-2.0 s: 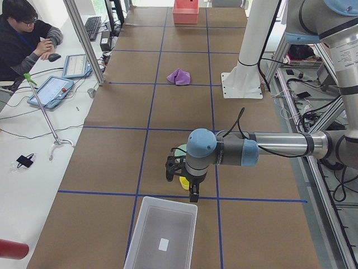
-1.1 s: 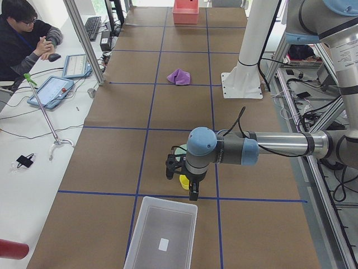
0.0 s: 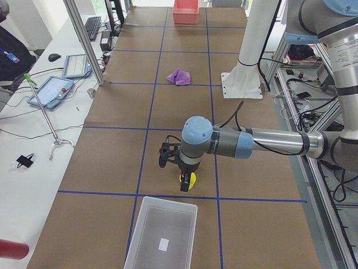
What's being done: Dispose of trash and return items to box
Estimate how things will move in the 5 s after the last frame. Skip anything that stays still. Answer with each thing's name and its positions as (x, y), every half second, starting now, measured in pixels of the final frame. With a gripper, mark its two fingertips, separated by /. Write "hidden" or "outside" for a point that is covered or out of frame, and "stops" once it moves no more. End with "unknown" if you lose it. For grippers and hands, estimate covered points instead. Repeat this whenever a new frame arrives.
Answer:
left gripper: (184, 191)/(185, 185) (167, 184)/(169, 178) (158, 181)/(160, 176) (166, 188)/(168, 182) (175, 194)/(176, 188) (181, 196)/(182, 190) (185, 195)/(186, 190) (186, 192)/(186, 187) (185, 188)/(185, 184) (182, 185)/(183, 181) (166, 192)/(167, 189)

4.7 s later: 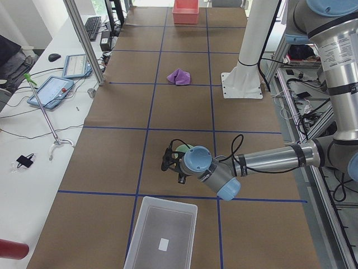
yellow cup: hidden hidden (154, 193) hidden hidden hidden hidden hidden (159, 262) stops
left gripper: (181, 183)/(182, 180) (156, 198)/(158, 194) (139, 208)/(140, 205) outside outside outside outside outside (135, 191)/(136, 186) (159, 169)/(160, 164) (171, 169)/(172, 163)

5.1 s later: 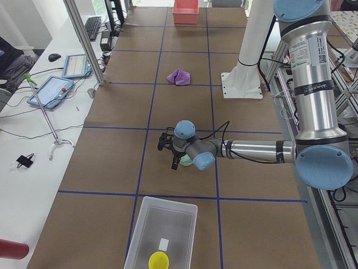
pale green bowl: (186, 155) (186, 155) hidden hidden hidden hidden (158, 222) (164, 224) hidden hidden hidden
left gripper: (174, 169)/(175, 164) (177, 171)/(178, 167) (175, 174)/(175, 171) (171, 178)/(172, 174) (165, 190)/(165, 187) (152, 224)/(153, 220) (140, 257)/(141, 253) (151, 255)/(153, 251) (147, 248)/(149, 242) (149, 236)/(151, 229) (160, 217)/(161, 211)

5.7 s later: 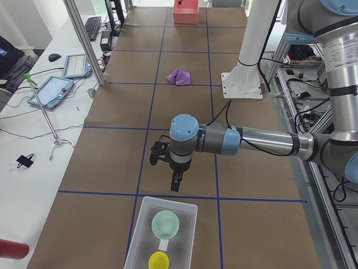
purple cloth: (179, 77) (179, 77) (179, 77) (179, 77) (179, 77) (177, 73) (174, 63) (172, 46) (170, 27) (169, 8) (173, 1)
left gripper: (175, 191)/(175, 186) (176, 194)/(177, 188) (178, 197)/(179, 191) (179, 198)/(179, 192) (179, 198)/(179, 192) (179, 200)/(180, 194) (180, 203)/(181, 197) (182, 205)/(183, 198) (185, 206)/(185, 199) (187, 206)/(188, 200) (188, 207)/(188, 200)
right gripper: (180, 4)/(180, 2) (179, 26)/(179, 24) (178, 48)/(179, 45) (179, 58)/(179, 55) (179, 67)/(179, 65) (178, 68)/(178, 65) (174, 56)/(174, 54) outside outside outside outside

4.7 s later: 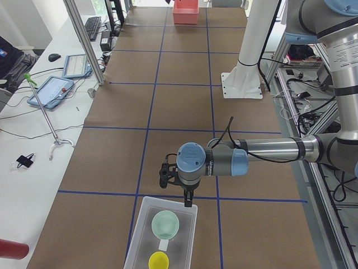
purple cloth: (168, 1) (175, 2) (182, 3) (189, 4) (188, 8) (186, 12) stops

